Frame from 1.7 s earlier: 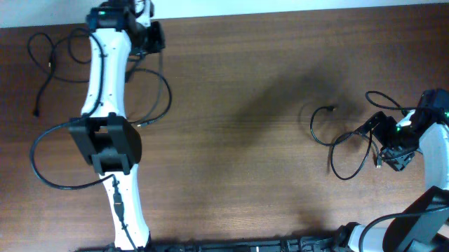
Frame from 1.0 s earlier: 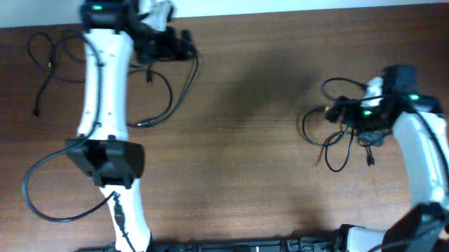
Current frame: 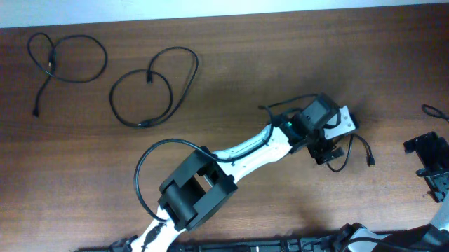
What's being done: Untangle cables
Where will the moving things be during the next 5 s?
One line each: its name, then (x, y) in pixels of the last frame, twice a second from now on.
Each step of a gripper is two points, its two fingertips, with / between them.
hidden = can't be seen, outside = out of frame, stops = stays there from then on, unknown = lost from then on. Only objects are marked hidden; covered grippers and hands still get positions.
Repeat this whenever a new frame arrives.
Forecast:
short black cable: (338, 139) (339, 144) (319, 136) (289, 121) (264, 108) (258, 106) (251, 107) (213, 67) (49, 164) (27, 177) (28, 178)
robot's left gripper: (327, 123)/(341, 152) (325, 142)/(332, 160) (282, 122)/(282, 122) (233, 92)/(265, 98) (264, 76)/(294, 93) (249, 92)/(276, 107) (244, 101)/(255, 106) (210, 68)/(210, 68) (13, 177)/(13, 177) (14, 199)/(17, 162) (96, 78)/(131, 70)

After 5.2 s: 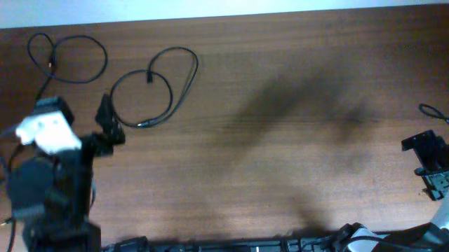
robot's left gripper: (59, 106)/(107, 96) (90, 186)/(134, 178) (87, 219)/(137, 215) (85, 212)/(135, 209) (75, 184)/(128, 180) (101, 146)/(142, 142) (112, 150)/(150, 146) (115, 153)/(152, 149) (111, 154)/(148, 149) stops

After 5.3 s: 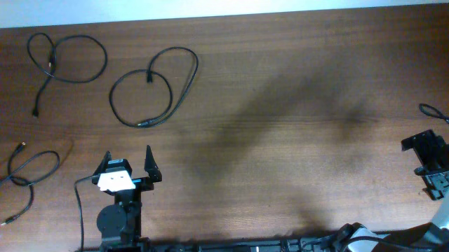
robot's right gripper: (405, 152)/(425, 188) (358, 136)/(387, 162) (358, 136)/(388, 162) (369, 134)/(405, 159) (351, 140)/(386, 146) (328, 135)/(359, 136) (319, 138)/(353, 137) (318, 139)/(355, 135) stops

